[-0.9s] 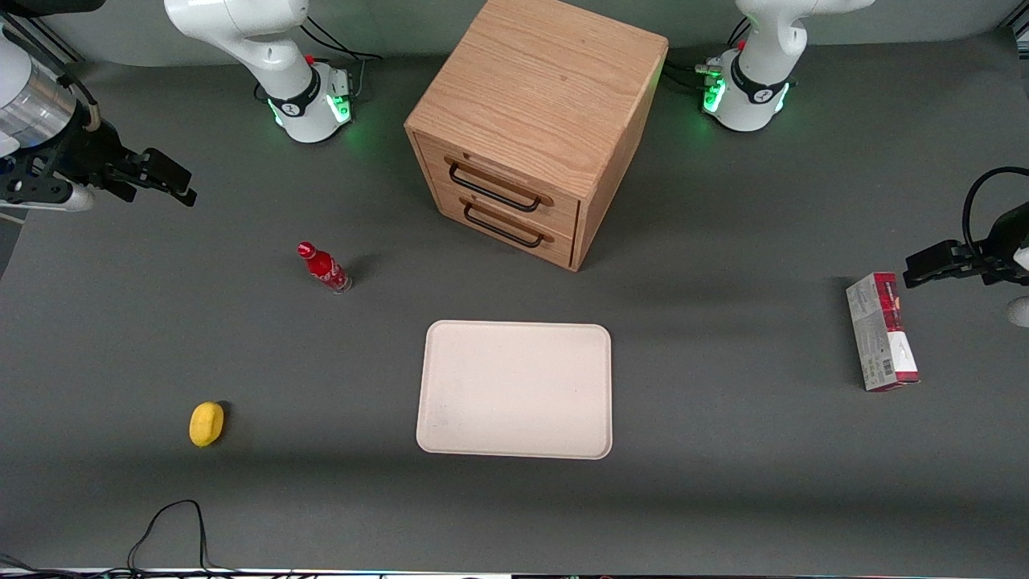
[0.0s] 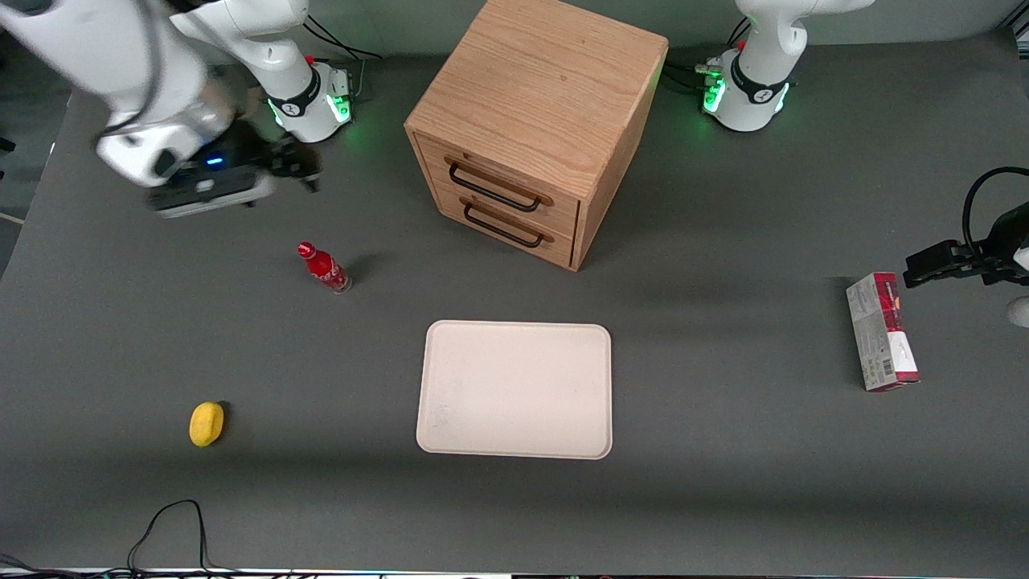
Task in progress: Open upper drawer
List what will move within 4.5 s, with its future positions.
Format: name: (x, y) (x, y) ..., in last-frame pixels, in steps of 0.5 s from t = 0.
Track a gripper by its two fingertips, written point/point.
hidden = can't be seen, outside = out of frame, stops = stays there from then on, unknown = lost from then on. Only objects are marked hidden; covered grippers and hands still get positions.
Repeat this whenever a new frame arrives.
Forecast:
wooden upper drawer with black handle: (516, 151) (516, 151) (516, 151) (515, 153) (512, 159) (509, 165) (497, 185) (473, 230) stops
left gripper: (314, 188)/(317, 164) (445, 124)/(429, 102) (487, 145)/(468, 123) (500, 172)/(482, 152) (495, 186)/(478, 166) (490, 199)/(474, 180) (466, 231)/(450, 213) (405, 297)/(393, 276) (365, 311)/(357, 290) (207, 320)/(199, 298)

